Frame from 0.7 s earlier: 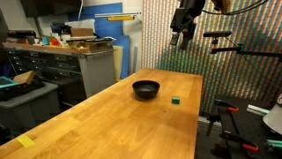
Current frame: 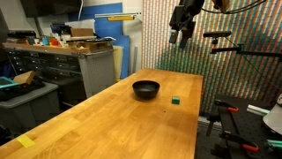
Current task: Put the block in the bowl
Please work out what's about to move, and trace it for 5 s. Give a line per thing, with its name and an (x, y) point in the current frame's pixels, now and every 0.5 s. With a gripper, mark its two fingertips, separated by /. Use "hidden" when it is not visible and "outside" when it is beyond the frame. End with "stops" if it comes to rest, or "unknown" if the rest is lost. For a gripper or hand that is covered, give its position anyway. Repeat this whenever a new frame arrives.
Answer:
green block: (176, 100) (176, 100) (176, 100) (176, 100) (176, 100) (176, 100) (176, 100) (176, 100) (175, 98) (170, 90) (159, 78)
gripper: (181, 48)/(173, 44) (184, 53)/(177, 51) (188, 65)/(188, 69) (183, 75)/(184, 83) (179, 82)/(182, 91) (178, 87)/(179, 96) (177, 94)/(178, 102) (174, 98)/(175, 105) (174, 99)/(174, 103) (168, 90)/(168, 93) (157, 76)/(157, 79)

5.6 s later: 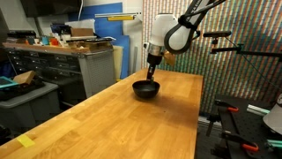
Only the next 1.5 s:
green block: (150, 80) (147, 86) (144, 90) (144, 90)
gripper: (149, 80)/(148, 83) (145, 86)/(143, 89) (145, 79)/(140, 85) (153, 63)/(148, 68)

